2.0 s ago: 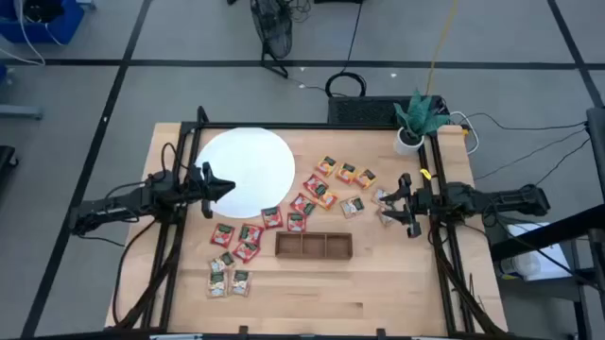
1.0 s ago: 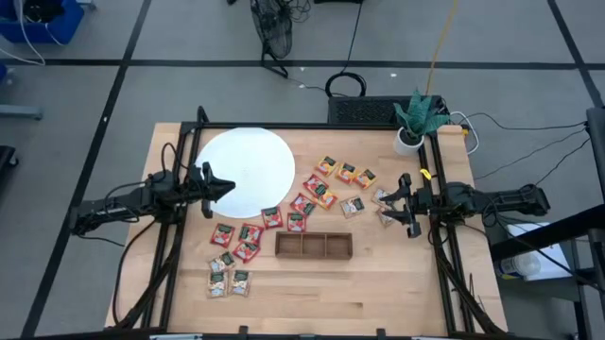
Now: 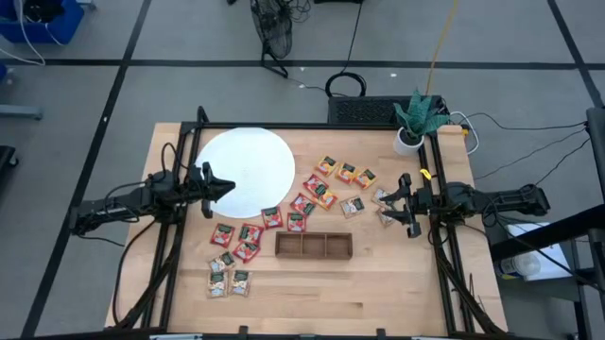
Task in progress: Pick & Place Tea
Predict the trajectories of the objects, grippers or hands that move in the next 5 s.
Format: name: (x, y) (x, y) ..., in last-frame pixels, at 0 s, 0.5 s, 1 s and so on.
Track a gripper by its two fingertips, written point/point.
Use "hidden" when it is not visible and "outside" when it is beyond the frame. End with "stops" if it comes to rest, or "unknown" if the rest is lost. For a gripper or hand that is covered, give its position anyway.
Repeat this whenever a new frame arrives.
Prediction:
robot's right gripper: (378, 215)/(376, 204) (378, 215)/(376, 204) (379, 213)/(378, 202) (381, 210)/(379, 200) (376, 209)/(378, 199) (382, 228)/(385, 220) (378, 222)/(383, 214) (379, 220)/(384, 212) (387, 221)/(391, 214) (385, 221)/(386, 220) (352, 227)/(352, 227)

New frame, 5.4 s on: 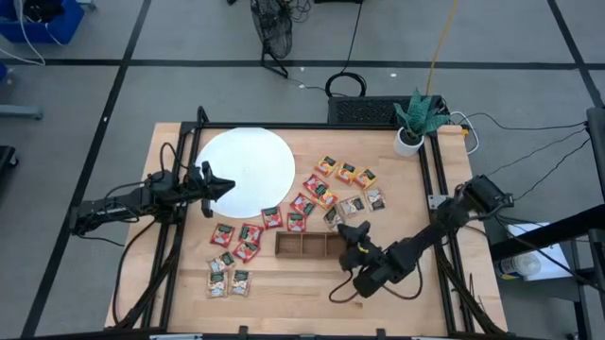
grey tea bag: (333, 218) (327, 203) (319, 187) stops
robot's left gripper: (236, 183)/(236, 184) (234, 178)/(234, 180) (234, 179)/(234, 180) (235, 180)/(235, 182) (235, 180)/(235, 182) (235, 180)/(235, 182) (243, 183)/(243, 184) (296, 189)/(297, 201) (312, 185)/(315, 195) (307, 175)/(310, 183) (313, 180)/(316, 187)
robot's right gripper: (336, 222)/(336, 222) (330, 211)/(330, 211) (320, 190)/(320, 189) (319, 177)/(319, 177) (323, 183)/(323, 183) (325, 191)/(325, 191) stops

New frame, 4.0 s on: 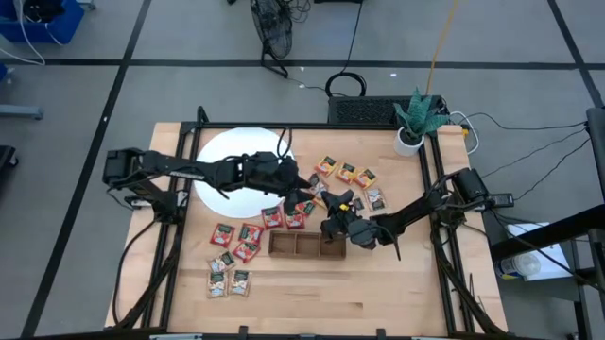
grey tea bag: (317, 185) (317, 185) (317, 186) (318, 187) (302, 205) (310, 238) stops
robot's left gripper: (312, 185)/(315, 195) (307, 175)/(310, 183) (313, 180)/(316, 187) (315, 185)/(315, 186) (299, 212)/(299, 212) (307, 236)/(307, 236) (310, 239)/(310, 239) (309, 235)/(308, 235) (309, 230)/(308, 233) (310, 224)/(308, 232) (309, 231)/(308, 238)
robot's right gripper: (321, 192)/(321, 192) (321, 194)/(321, 194) (321, 193)/(321, 193) (320, 195)/(320, 195) (325, 203)/(328, 199) (345, 193)/(349, 187) stops

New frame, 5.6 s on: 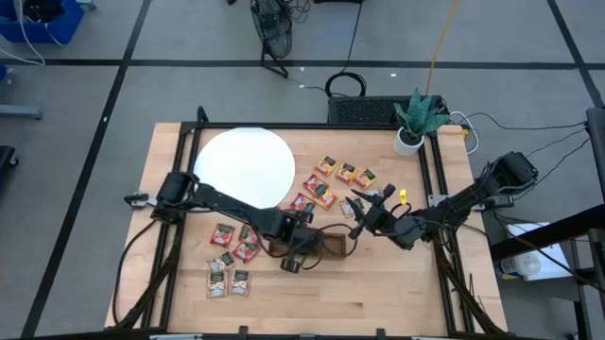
robot's left gripper: (306, 247)/(306, 247) (306, 245)/(306, 245) (305, 243)/(305, 243) (305, 238)/(305, 239) (307, 232)/(307, 233) (308, 234)/(307, 235) (312, 233)/(312, 235) (300, 213)/(300, 215) (300, 209)/(300, 210) stops
robot's right gripper: (345, 195)/(350, 189) (345, 195)/(350, 189) (345, 195)/(350, 190) (345, 195)/(350, 190) (345, 195)/(350, 190) (345, 196)/(350, 190) (346, 200)/(351, 194) (368, 196)/(374, 190) (363, 209)/(367, 205) (395, 216)/(397, 214) (411, 192)/(411, 192)

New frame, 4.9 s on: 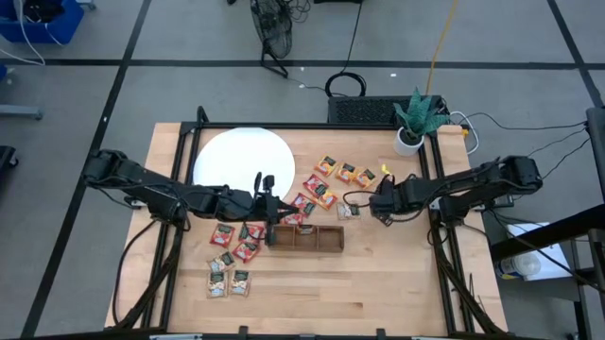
grey tea bag: hidden hidden hidden hidden (386, 262) (386, 262) hidden (367, 259) (365, 260) hidden hidden
robot's right gripper: (399, 196)/(399, 196) (418, 191)/(418, 191) (395, 187)/(395, 187) (370, 227)/(370, 227) (354, 252)/(354, 252) (383, 284)/(383, 284) (403, 259)/(403, 259) (384, 228)/(384, 228) (383, 280)/(383, 280) (357, 257)/(357, 257) (350, 251)/(350, 251)

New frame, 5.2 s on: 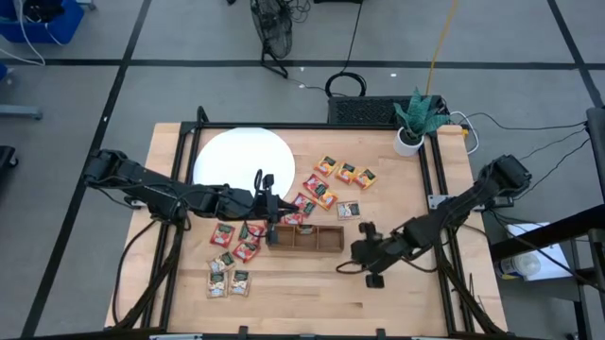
grey tea bag: hidden (373, 239) hidden hidden hidden hidden (361, 212) (345, 206) (341, 208) (340, 209) (330, 207)
robot's left gripper: (300, 207)/(301, 209) (300, 207)/(301, 209) (300, 208)/(300, 209) (300, 208)/(300, 209) (300, 208)/(300, 209) (300, 208)/(300, 209) (312, 203)/(313, 206) (333, 196)/(335, 207) (335, 197)/(336, 205) (335, 204)/(335, 204) (327, 199)/(327, 199)
robot's right gripper: (351, 265)/(351, 260) (352, 288)/(346, 269) (374, 260)/(374, 244) (375, 257)/(375, 243) (374, 245)/(374, 245) (365, 233)/(365, 233) (347, 217)/(347, 217) (332, 215)/(332, 215) (331, 215)/(331, 215) (329, 216)/(329, 216) (334, 222)/(334, 221)

